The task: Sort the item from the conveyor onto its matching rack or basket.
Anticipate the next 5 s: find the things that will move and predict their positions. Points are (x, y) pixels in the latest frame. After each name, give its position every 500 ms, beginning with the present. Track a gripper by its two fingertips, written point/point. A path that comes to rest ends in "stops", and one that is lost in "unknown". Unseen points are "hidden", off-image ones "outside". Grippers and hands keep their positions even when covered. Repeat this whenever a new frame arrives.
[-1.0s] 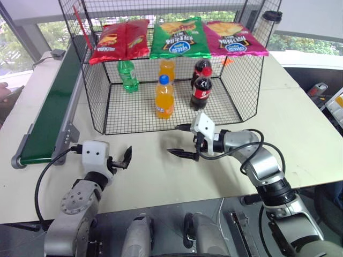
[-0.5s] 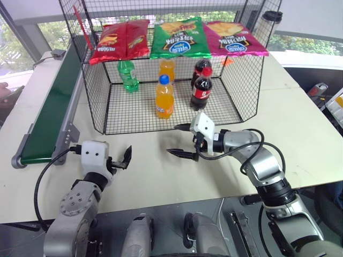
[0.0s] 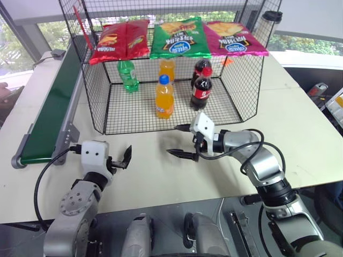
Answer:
green soda bottle with yellow cap: hidden hidden (70, 37) (67, 44) (60, 51) (52, 66) (44, 84) (33, 107) (19, 129) (22, 131) (53, 117)
left gripper: (96, 146)/(131, 145) (96, 145)/(131, 143) (95, 145)/(130, 143) (91, 143)/(127, 142) (84, 141)/(121, 139) (43, 128)/(84, 124) (23, 134)/(62, 129) (19, 137)/(58, 132) (19, 134)/(47, 126) (18, 135)/(43, 128) (48, 122)/(74, 117)
right gripper: (174, 127)/(166, 150) (173, 128)/(166, 150) (173, 128)/(166, 151) (170, 129)/(164, 153) (166, 130)/(162, 157) (162, 127)/(159, 158) (163, 126)/(159, 155) (163, 126)/(159, 155) (163, 126)/(159, 155) (164, 127)/(160, 155) (167, 127)/(162, 153)

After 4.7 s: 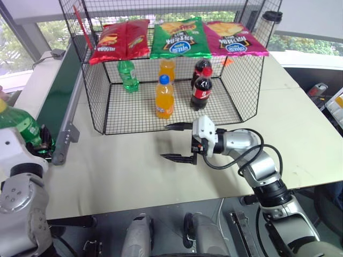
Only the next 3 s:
green soda bottle with yellow cap: (22, 128) (74, 110) (104, 103) (117, 103) (131, 103) stops
left gripper: (17, 132)/(43, 125) (69, 116)/(95, 112) (98, 108)/(121, 105) (110, 104)/(131, 102) (123, 101)/(141, 99) (110, 106)/(136, 104) (100, 114)/(132, 112)
right gripper: (164, 127)/(160, 155) (169, 127)/(163, 152) (171, 125)/(164, 148) (172, 122)/(163, 145) stops

